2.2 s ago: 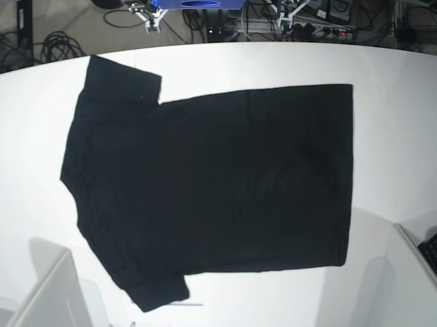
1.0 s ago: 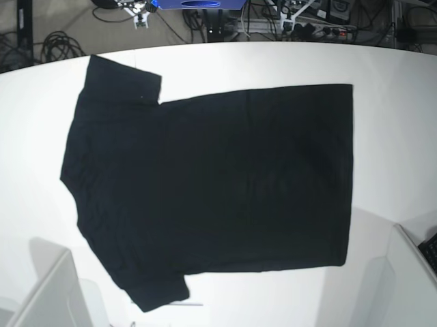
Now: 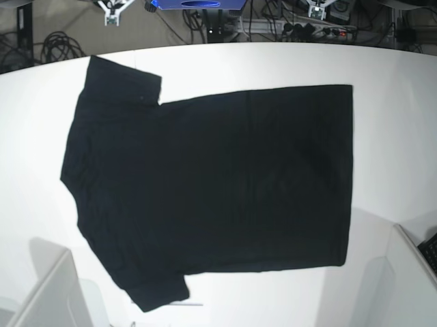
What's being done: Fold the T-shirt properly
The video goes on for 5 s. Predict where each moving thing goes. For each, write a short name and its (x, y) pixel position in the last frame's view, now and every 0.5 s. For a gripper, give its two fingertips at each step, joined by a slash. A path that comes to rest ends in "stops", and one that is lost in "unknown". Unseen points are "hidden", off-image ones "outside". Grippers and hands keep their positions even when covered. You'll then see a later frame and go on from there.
black T-shirt: (205, 182) (205, 182) (205, 182) (205, 182) (205, 182) (205, 182) (205, 182) (205, 182) (205, 182) (205, 182) (207, 173)
robot's left gripper: (311, 7)/(311, 7) (313, 11)/(313, 11) (353, 43)/(353, 43) (373, 63)/(373, 63) (380, 85)/(359, 89) (387, 89)/(367, 93) (386, 95)/(366, 100) (377, 92)/(360, 99) (354, 98)/(338, 104) (336, 104)/(333, 105) (342, 93)/(342, 93)
robot's right gripper: (122, 6)/(122, 6) (89, 14)/(89, 14) (61, 44)/(60, 44) (73, 93)/(73, 93) (75, 112)/(60, 102) (78, 114)/(64, 104) (97, 109)/(82, 101) (95, 102)/(94, 102) (95, 102)/(95, 102) (95, 102)/(95, 102) (93, 91)/(92, 90)

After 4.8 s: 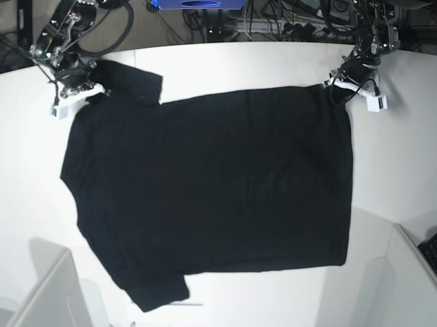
black T-shirt: (205, 182) (211, 160) (214, 151) (214, 153) (215, 163) (217, 175) (218, 180) (218, 183) stops
robot's left gripper: (332, 103)/(332, 103) (351, 82)/(350, 82) (349, 70)/(348, 70) (345, 86)/(345, 86) (348, 100)/(347, 101) (357, 113)/(357, 114) (356, 114)/(356, 114) (358, 127)/(358, 128) (360, 137)/(359, 137) (359, 145)/(358, 145) (364, 147)/(357, 150)
robot's right gripper: (95, 102)/(94, 101) (91, 82)/(90, 82) (91, 76)/(90, 76) (88, 101)/(87, 101) (99, 139)/(98, 139) (103, 153)/(103, 153) (106, 172)/(105, 171) (109, 177)/(108, 176) (111, 180)/(110, 180) (110, 180)/(109, 180) (115, 183)/(103, 176)

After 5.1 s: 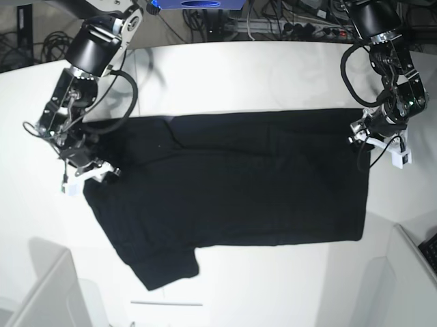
black T-shirt: (217, 186) (217, 186) (217, 186) (217, 186) (217, 186) (217, 186) (217, 186) (217, 175) (218, 158) (220, 142) (218, 134)
robot's left gripper: (369, 145)/(353, 152) (401, 147)/(378, 157) (394, 98)/(374, 111) (394, 93)/(373, 106) (378, 104)/(358, 117) (372, 118)/(354, 131) (362, 121)/(359, 123) (361, 120)/(359, 121) (366, 90)/(364, 91) (366, 73)/(364, 74) (366, 69)/(364, 70)
robot's right gripper: (111, 185)/(100, 178) (67, 171)/(54, 157) (81, 132)/(74, 112) (85, 140)/(80, 123) (84, 143)/(79, 126) (81, 144)/(76, 127) (77, 143)/(72, 127) (74, 131)/(73, 130) (67, 106)/(66, 105) (69, 89)/(69, 88) (63, 80)/(62, 79)

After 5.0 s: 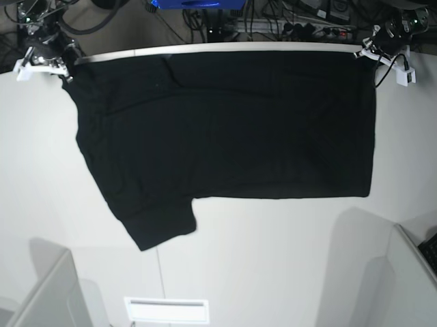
robot's left gripper: (366, 69)/(364, 70) (369, 68)/(361, 72) (408, 62)/(392, 71) (408, 96)/(408, 96) (397, 98)/(397, 98) (398, 98)/(397, 98) (397, 98)/(397, 98) (396, 99)/(396, 99) (419, 125)/(394, 133) (413, 161)/(387, 167) (388, 193)/(362, 198)
robot's right gripper: (63, 80)/(62, 79) (65, 83)/(62, 74) (52, 91)/(48, 77) (78, 163)/(68, 152) (106, 218)/(93, 209) (109, 222)/(89, 208) (128, 222)/(110, 215) (121, 219)/(113, 215) (118, 216)/(117, 216) stops

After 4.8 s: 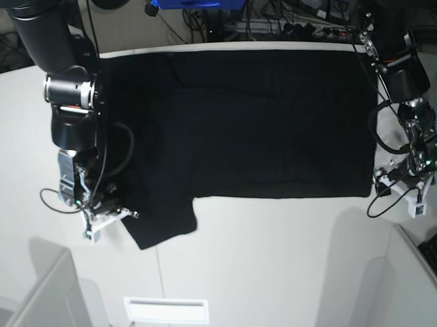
black T-shirt: (218, 134) (218, 134) (218, 134) (218, 134) (218, 134) (218, 133) (217, 128) (216, 121) (217, 110) (217, 105) (218, 101)
robot's left gripper: (404, 188)/(377, 193) (379, 199)/(353, 204) (380, 195)/(354, 200) (368, 196)/(367, 196) (369, 194)/(368, 194) (368, 198)/(367, 198) (385, 182)/(384, 182) (391, 161)/(390, 161) (385, 143)/(384, 142) (390, 123)/(389, 123) (388, 115)/(387, 115)
robot's right gripper: (119, 216)/(118, 216) (119, 216)/(119, 216) (119, 216)/(119, 216) (119, 216)/(119, 216) (116, 225)/(115, 225) (113, 225)/(113, 225) (112, 213)/(112, 213) (110, 199)/(109, 198) (96, 181)/(96, 181) (96, 163)/(95, 163) (95, 154)/(95, 153)

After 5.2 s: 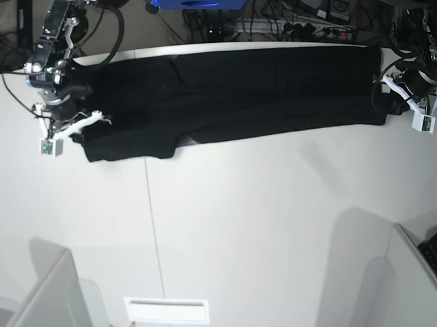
black T-shirt: (218, 99) (224, 95) (225, 92) (226, 88) (228, 87) (228, 87) (228, 87) (231, 94) (235, 124) stops
robot's left gripper: (388, 113)/(387, 113) (394, 104)/(393, 104) (396, 95)/(395, 95) (400, 93)/(399, 92) (397, 86)/(396, 86) (392, 78)/(391, 78) (396, 83)/(378, 80) (379, 83)/(379, 83) (385, 118)/(385, 118) (405, 133)/(405, 133) (422, 109)/(399, 120)
robot's right gripper: (82, 147)/(82, 147) (95, 131)/(94, 130) (96, 119)/(96, 119) (89, 112)/(88, 112) (93, 101)/(93, 101) (99, 105)/(84, 98) (90, 117)/(79, 113) (107, 116)/(106, 116) (106, 154)/(106, 154) (99, 171)/(99, 171) (106, 155)/(106, 155)

